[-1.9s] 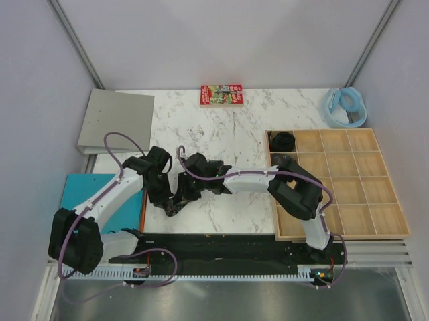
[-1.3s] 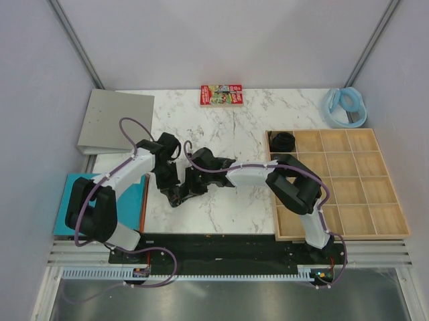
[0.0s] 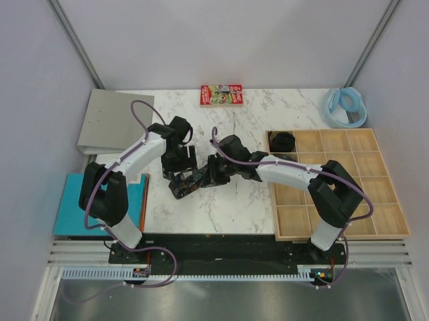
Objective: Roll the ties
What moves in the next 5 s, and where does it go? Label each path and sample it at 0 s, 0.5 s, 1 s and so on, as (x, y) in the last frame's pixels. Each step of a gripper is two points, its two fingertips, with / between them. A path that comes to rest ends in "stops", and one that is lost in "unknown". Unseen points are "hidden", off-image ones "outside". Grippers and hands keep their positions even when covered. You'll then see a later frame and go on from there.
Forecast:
dark floral tie: (202, 177) (197, 180) (194, 182) (194, 182) (196, 183) (200, 183) (202, 181) stops
robot's left gripper: (177, 181)/(195, 178) (160, 173)/(178, 166) (146, 195)/(159, 188) (141, 201)/(154, 191) (138, 205)/(154, 194) (144, 209)/(158, 199) (150, 201)/(162, 193) (156, 181)/(166, 176) (161, 190)/(169, 186) (170, 195)/(178, 193) (166, 194)/(180, 191)
robot's right gripper: (202, 185)/(203, 185) (196, 184)/(198, 184) (173, 192)/(174, 192) (158, 190)/(161, 189) (155, 194)/(158, 194) (173, 194)/(176, 194) (179, 179)/(184, 179) (190, 206)/(191, 206) (184, 203)/(184, 203) stops

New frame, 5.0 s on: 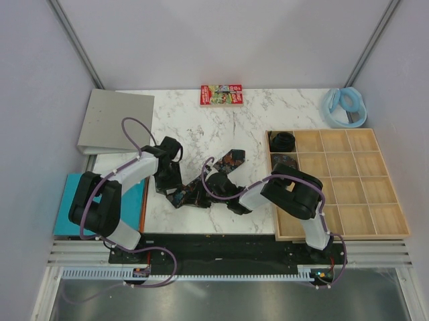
robot's left gripper: (167, 194)/(180, 192) (167, 190)/(184, 188) (162, 185)/(183, 183) (149, 184)/(170, 177) (157, 202)/(174, 191) (164, 204)/(180, 193) (169, 193)/(185, 183) (173, 192)/(188, 183) (181, 187)/(188, 183) (176, 184)/(182, 180) (161, 185)/(169, 183)
robot's right gripper: (183, 202)/(183, 202) (179, 202)/(181, 203) (181, 201)/(184, 202) (186, 191)/(190, 191) (188, 193)/(191, 193) (192, 190)/(195, 191) (196, 187)/(198, 187) (193, 178)/(196, 179) (194, 182)/(197, 182) (190, 183)/(193, 184) (180, 189)/(182, 190)

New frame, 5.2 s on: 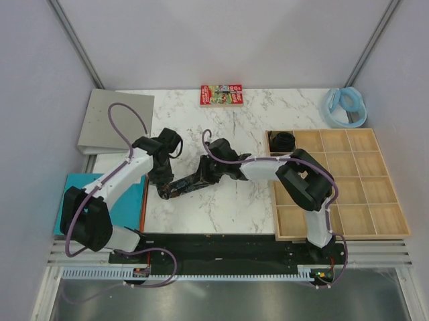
dark floral tie: (199, 178) (194, 181) (191, 184) stops
robot's left gripper: (158, 185)/(165, 183) (164, 185)/(173, 186) (175, 183)/(190, 187) (176, 171)/(196, 173) (165, 161)/(178, 159) (171, 171)/(181, 169) (172, 186)/(181, 184) (173, 186)/(181, 183) (164, 183)/(180, 177) (150, 173)/(167, 166) (150, 196)/(167, 183)
robot's right gripper: (192, 183)/(194, 184) (209, 178)/(211, 179) (220, 179)/(222, 180) (218, 181)/(221, 181) (193, 200)/(195, 201) (184, 202)/(186, 202) (177, 198)/(178, 199) (175, 193)/(176, 194) (175, 194)/(178, 196) (180, 215)/(183, 216) (170, 183)/(172, 183)

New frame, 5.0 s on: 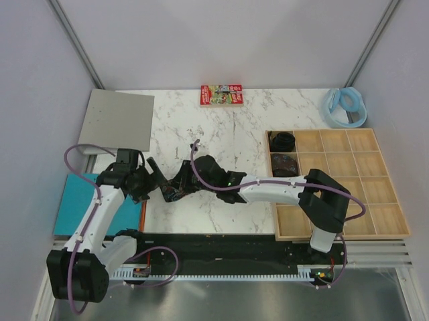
robot's left gripper: (150, 196)/(167, 183) (153, 196)/(168, 182) (156, 197)/(170, 184) (161, 200)/(174, 188) (165, 198)/(177, 187) (172, 194)/(180, 188) (172, 188)/(178, 185) (168, 183)/(175, 181) (165, 182)/(172, 183) (171, 184)/(178, 187) (176, 187)/(190, 193)
robot's right gripper: (170, 183)/(172, 183) (184, 187)/(185, 187) (185, 185)/(186, 185) (186, 186)/(187, 186) (187, 187)/(188, 187) (187, 187)/(188, 187) (186, 189)/(187, 189) (205, 175)/(208, 176) (222, 174)/(225, 175) (228, 173)/(231, 174) (230, 173)/(233, 174)

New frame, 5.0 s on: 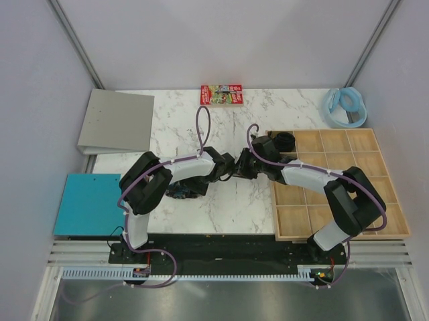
robot's left gripper: (176, 187)/(190, 193) (185, 185)/(204, 191) (173, 180)/(194, 179) (172, 184)/(184, 182) (183, 183)/(187, 182) (187, 183)/(189, 182) (182, 190)/(184, 189) stops
robot's right gripper: (230, 173)/(233, 174) (230, 171)/(236, 174) (223, 172)/(237, 179) (208, 182)/(221, 187) (203, 182)/(215, 185) (200, 182)/(211, 184) (196, 183)/(206, 184) (193, 185)/(203, 186) (189, 191)/(197, 192) (189, 192)/(194, 194) (188, 194)/(191, 195)

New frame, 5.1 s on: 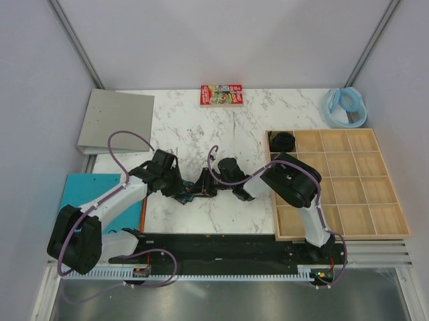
dark floral tie: (184, 192) (184, 194) (186, 194) (189, 194) (191, 187) (216, 155) (275, 130) (304, 132) (309, 136) (308, 141) (307, 141)
robot's left gripper: (180, 192)/(186, 191) (174, 186)/(187, 181) (163, 181)/(178, 178) (160, 180)/(176, 178) stops
robot's right gripper: (188, 194)/(190, 195) (189, 196)/(191, 197) (192, 197)/(195, 198) (194, 196)/(197, 198) (193, 190)/(196, 191) (222, 154)/(225, 156) (281, 133)/(283, 136) (312, 134)/(313, 138) (311, 140)/(312, 144) (310, 145)/(311, 148) (309, 145)/(310, 149)

